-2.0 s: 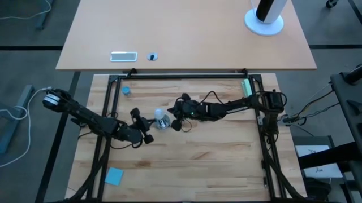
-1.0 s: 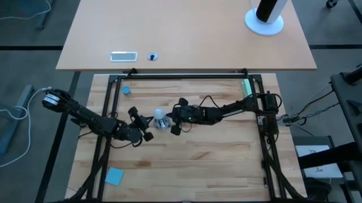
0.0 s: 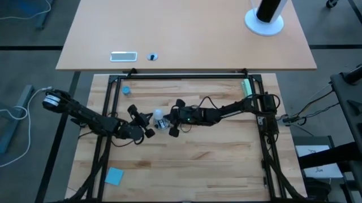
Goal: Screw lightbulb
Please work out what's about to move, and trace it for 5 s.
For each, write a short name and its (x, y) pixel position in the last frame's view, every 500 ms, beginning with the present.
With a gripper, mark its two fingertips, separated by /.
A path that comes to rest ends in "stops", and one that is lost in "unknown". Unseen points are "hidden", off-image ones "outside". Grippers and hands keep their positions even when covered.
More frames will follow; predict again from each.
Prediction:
robot's left gripper: (153, 113)/(153, 113) (154, 119)/(154, 119) (154, 115)/(154, 115) (152, 118)/(152, 118) (154, 116)/(154, 116) (152, 116)/(152, 116) (154, 121)/(154, 121) (153, 117)/(153, 117) (151, 117)/(151, 117) (153, 119)/(153, 119) (152, 116)/(152, 116)

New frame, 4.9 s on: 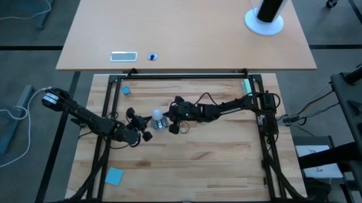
robot's right gripper: (163, 115)/(163, 115) (163, 116)/(163, 116) (165, 116)/(165, 116) (163, 114)/(163, 114) (163, 110)/(163, 109) (162, 115)/(162, 115) (165, 110)/(165, 110) (161, 112)/(161, 112) (161, 118)/(161, 118) (162, 107)/(162, 107) (160, 112)/(160, 112)

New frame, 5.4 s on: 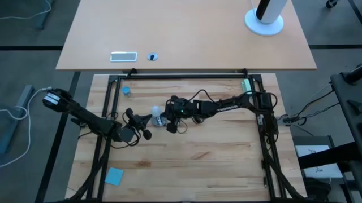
robot's left gripper: (152, 115)/(152, 115) (152, 115)/(152, 115) (152, 115)/(153, 115) (153, 116)/(154, 117) (144, 101)/(144, 101) (150, 105)/(150, 105) (151, 106)/(151, 106) (152, 107)/(152, 107) (154, 108)/(154, 108) stops
robot's right gripper: (160, 116)/(160, 116) (161, 116)/(161, 116) (167, 109)/(167, 109) (168, 110)/(168, 110) (164, 112)/(164, 112) (161, 110)/(161, 110) (160, 115)/(160, 115) (159, 114)/(159, 114) (159, 114)/(159, 114) stops

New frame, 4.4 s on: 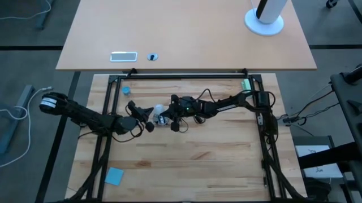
white lightbulb: (159, 111) (161, 107) (161, 105) (161, 105) (161, 105) (162, 105) (165, 105) (167, 105) stops
round silver lamp base: (161, 119) (163, 115) (163, 113) (163, 113) (164, 113) (164, 113) (166, 113) (168, 113) stops
robot's left gripper: (154, 109)/(154, 109) (155, 112)/(155, 112) (151, 105)/(151, 105) (153, 102)/(153, 102) (156, 100)/(156, 100) (158, 102)/(158, 102) (160, 107)/(160, 107) (158, 103)/(158, 103) (161, 102)/(161, 102) (162, 102)/(162, 102) (163, 104)/(163, 104)
robot's right gripper: (160, 113)/(160, 113) (162, 112)/(162, 112) (162, 114)/(162, 114) (161, 113)/(161, 113) (166, 103)/(166, 103) (167, 102)/(167, 102) (169, 101)/(169, 101) (172, 97)/(172, 97) (174, 104)/(174, 104) stops

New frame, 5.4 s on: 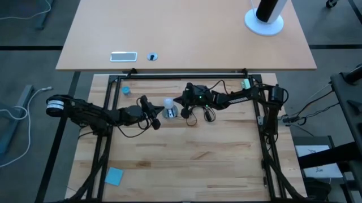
robot's left gripper: (164, 107)/(164, 107) (159, 99)/(159, 99) (165, 101)/(165, 101) (163, 108)/(163, 108) (159, 103)/(159, 103) (163, 101)/(163, 101) (166, 106)/(166, 106) (161, 100)/(161, 100) (165, 99)/(165, 99) (163, 104)/(163, 104) (164, 97)/(164, 97)

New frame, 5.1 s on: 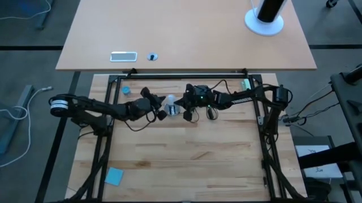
robot's right gripper: (174, 103)/(174, 103) (175, 101)/(175, 101) (178, 103)/(178, 103) (174, 104)/(174, 104) (174, 102)/(174, 102) (176, 101)/(176, 101) (177, 103)/(177, 103) (176, 101)/(176, 101) stops

